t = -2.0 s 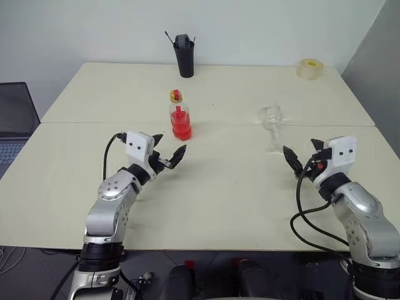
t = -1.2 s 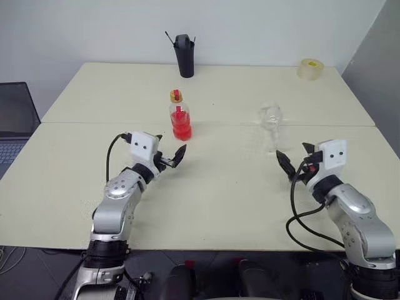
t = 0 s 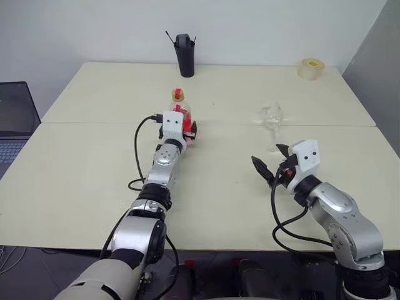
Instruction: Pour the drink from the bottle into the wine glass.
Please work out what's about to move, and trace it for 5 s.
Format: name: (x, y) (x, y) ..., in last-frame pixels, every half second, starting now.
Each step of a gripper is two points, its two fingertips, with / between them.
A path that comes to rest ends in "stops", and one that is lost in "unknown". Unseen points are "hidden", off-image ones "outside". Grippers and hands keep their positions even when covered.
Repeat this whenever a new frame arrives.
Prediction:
plastic bottle of red drink: (181, 116) (182, 117) (186, 120) (205, 134) (222, 154) (224, 166) (224, 166) (225, 165) (230, 173) (233, 173) (236, 168)
yellow bottle cap with red tape: (177, 94) (178, 95) (183, 98) (205, 112) (225, 132) (229, 144) (229, 145) (231, 145) (238, 154) (242, 155) (243, 148)
left gripper: (164, 120)/(194, 121) (168, 113)/(196, 114) (176, 116)/(195, 118) (198, 128)/(217, 136) (217, 148)/(235, 162) (220, 157)/(237, 174) (220, 157)/(237, 174) (221, 157)/(238, 172) (227, 162)/(242, 179) (230, 163)/(245, 179) (233, 158)/(248, 174)
right gripper: (251, 156)/(276, 144) (253, 156)/(278, 144) (254, 154)/(279, 142) (252, 146)/(275, 131) (230, 143)/(251, 123) (212, 147)/(233, 127) (221, 144)/(233, 133) (221, 144)/(229, 136) (232, 156)/(234, 145) (236, 158)/(238, 144) (235, 150)/(245, 136)

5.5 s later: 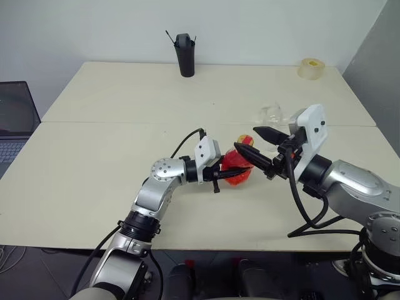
plastic bottle of red drink: (238, 163) (238, 163) (239, 170) stops
yellow bottle cap with red tape: (245, 142) (244, 141) (246, 150) (248, 148) stops
left gripper: (235, 154)/(251, 168) (234, 154)/(250, 167) (237, 160)/(252, 175) (239, 159)/(254, 174) stops
right gripper: (234, 143)/(252, 128) (235, 143)/(243, 133) (242, 154)/(241, 141) (246, 144)/(248, 113) (234, 145)/(248, 119) (226, 141)/(249, 121) (232, 144)/(254, 125) (247, 157)/(269, 137) (234, 150)/(255, 130) (227, 140)/(249, 123) (241, 150)/(262, 131)

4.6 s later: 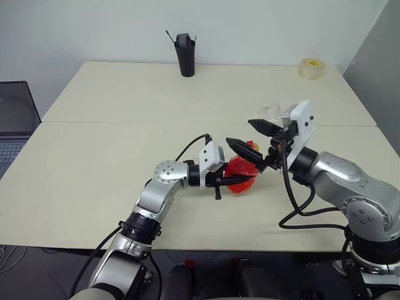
plastic bottle of red drink: (242, 171) (242, 171) (242, 171) (242, 171) (241, 170) (240, 170) (240, 170) (239, 167) (216, 152) (169, 132) (144, 133)
yellow bottle cap with red tape: (251, 149) (251, 149) (252, 151) (253, 150) (266, 142) (311, 146) (313, 171) (307, 171) (306, 171) hidden hidden
left gripper: (239, 161)/(255, 176) (239, 161)/(255, 177) (240, 162)/(256, 178) (239, 161)/(254, 177) (237, 160)/(252, 176) (237, 160)/(252, 176) (237, 160)/(252, 176) (236, 157)/(251, 173) (210, 144)/(227, 156) (159, 126)/(179, 132) (131, 129)/(151, 131)
right gripper: (226, 138)/(248, 121) (244, 153)/(266, 133) (248, 156)/(267, 134) (240, 156)/(257, 137) (258, 141)/(265, 133) (302, 142)/(312, 138) (303, 163)/(318, 159) (284, 160)/(307, 146) (254, 156)/(273, 131) (214, 149)/(231, 124) (197, 151)/(212, 126)

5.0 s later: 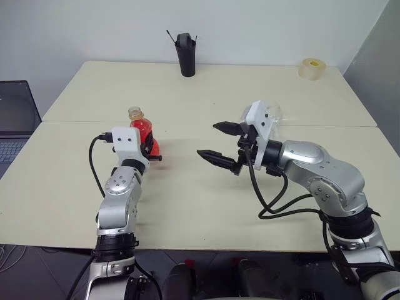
plastic bottle of red drink: (144, 133) (139, 138) stops
clear wine glass: (272, 127) (272, 127) (272, 127) (272, 127) (272, 127) (272, 127) (272, 127) (272, 127) (272, 126) (267, 116) (250, 88)
left gripper: (131, 129)/(151, 131) (126, 134)/(148, 136) (114, 133)/(148, 135) (122, 145)/(155, 149) (143, 161)/(169, 168) (174, 157)/(197, 170) (206, 152)/(224, 172) (209, 151)/(229, 171) (205, 154)/(226, 172) (206, 152)/(226, 170) (207, 146)/(227, 165)
right gripper: (197, 151)/(212, 126) (196, 152)/(212, 126) (197, 153)/(212, 127) (197, 156)/(212, 130) (207, 156)/(222, 132) (238, 140)/(256, 119) (270, 124)/(290, 107) (265, 122)/(284, 108) (267, 127)/(278, 119) (264, 120)/(272, 115) (247, 101)/(256, 98)

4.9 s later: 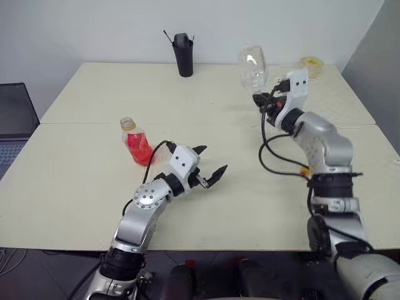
clear wine glass: (256, 81) (227, 114) (211, 129) (236, 137) (231, 139) (226, 141) (217, 137) (214, 146) (211, 154) stops
left gripper: (208, 146)/(227, 165) (206, 145)/(226, 164) (204, 146)/(223, 165) (204, 146)/(223, 166) (201, 151)/(219, 172) (198, 156)/(214, 178) (194, 158)/(209, 181) (192, 158)/(208, 179) (190, 158)/(207, 178) (181, 162)/(200, 178) (154, 164)/(180, 172)
right gripper: (252, 95)/(261, 92) (226, 123)/(234, 121) (211, 136)/(219, 134) (232, 144)/(241, 142) (227, 147)/(235, 144) (221, 150)/(230, 147) (212, 148)/(221, 144) (209, 157)/(219, 153) (207, 168)/(221, 158) (221, 175)/(235, 152) (257, 160)/(267, 132)

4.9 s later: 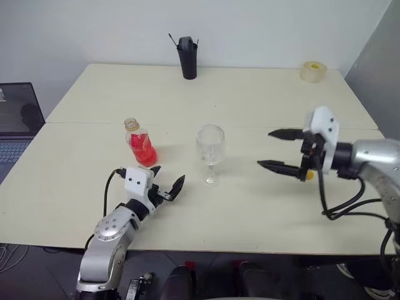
plastic bottle of red drink: (142, 142) (143, 142) (143, 141) (143, 141) (145, 141) (158, 122) (174, 98) (191, 95) (192, 100) (195, 102) (195, 102)
left gripper: (161, 166)/(185, 175) (129, 158)/(158, 162) (124, 148)/(154, 150) (129, 141)/(160, 143) (133, 138)/(154, 140) (149, 116)/(166, 124) (168, 89)/(182, 104) (189, 82)/(198, 100) (197, 89)/(195, 106) (202, 93)/(196, 110) (204, 93)/(196, 111)
right gripper: (257, 162)/(268, 134) (255, 154)/(265, 123) (251, 151)/(260, 119) (250, 152)/(260, 120) (250, 151)/(261, 121) (251, 154)/(262, 123) (253, 158)/(265, 127) (252, 163)/(264, 131) (252, 162)/(265, 130) stops

